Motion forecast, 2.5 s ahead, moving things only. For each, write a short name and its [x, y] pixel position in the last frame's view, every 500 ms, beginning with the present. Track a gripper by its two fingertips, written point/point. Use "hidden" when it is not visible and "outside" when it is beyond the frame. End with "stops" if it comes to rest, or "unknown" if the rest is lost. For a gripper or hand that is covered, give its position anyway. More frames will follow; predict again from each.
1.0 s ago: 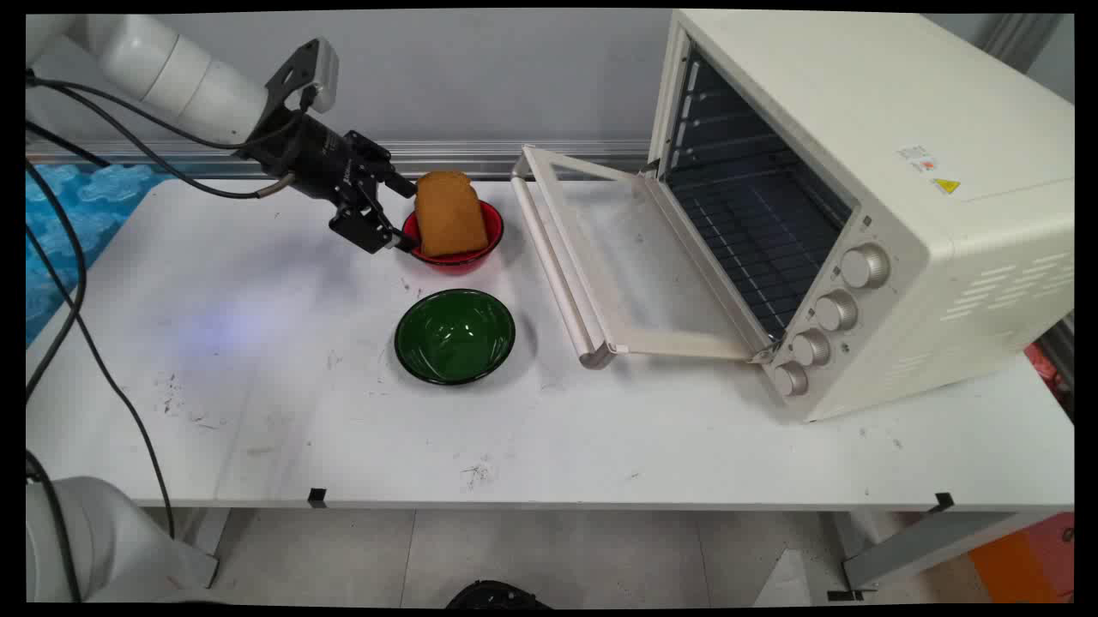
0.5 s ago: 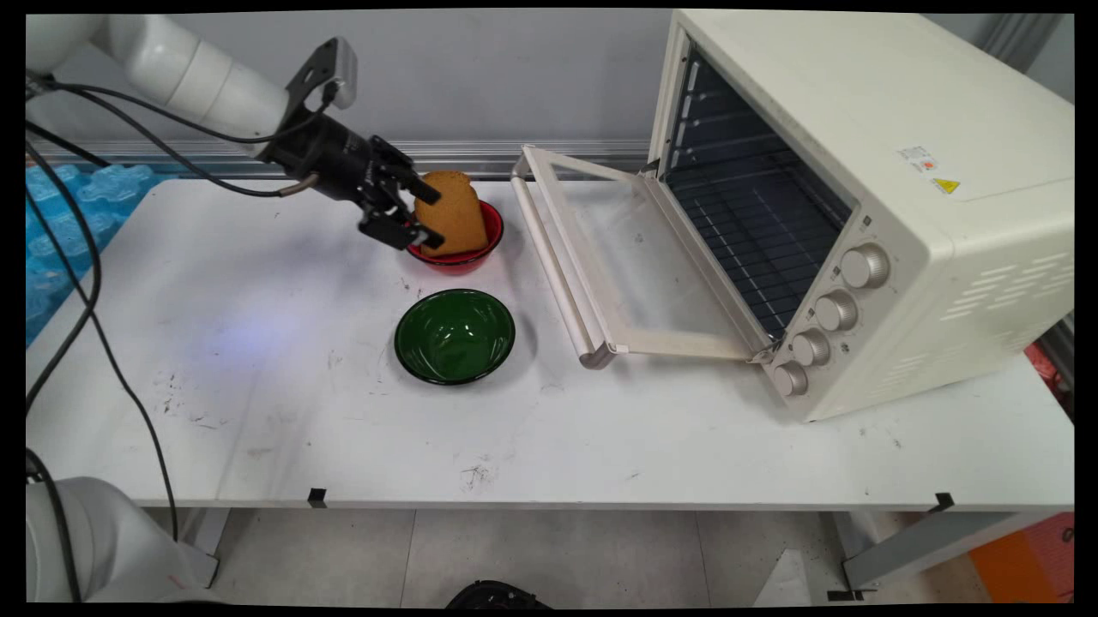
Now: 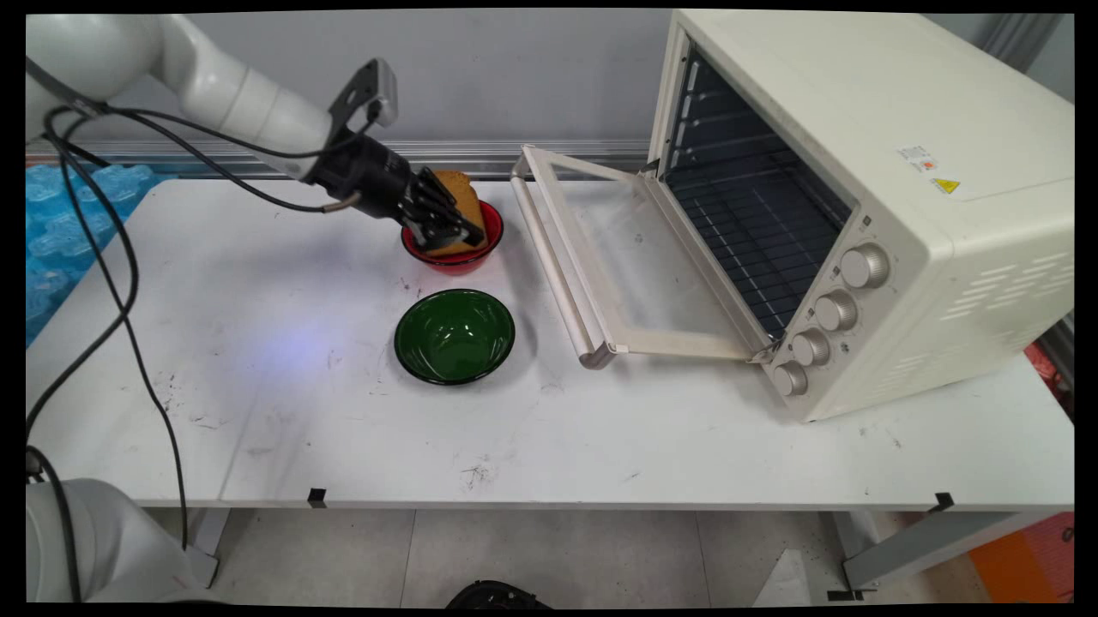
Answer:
oven door with glass window: [635, 257] [635, 257] [635, 257] [635, 257] [636, 253] [643, 237]
black robot gripper: [479, 240]/[477, 231] [504, 263]/[504, 256] [528, 275]/[528, 268] [546, 280]/[546, 273] [556, 274]/[556, 267] [571, 239]/[571, 232]

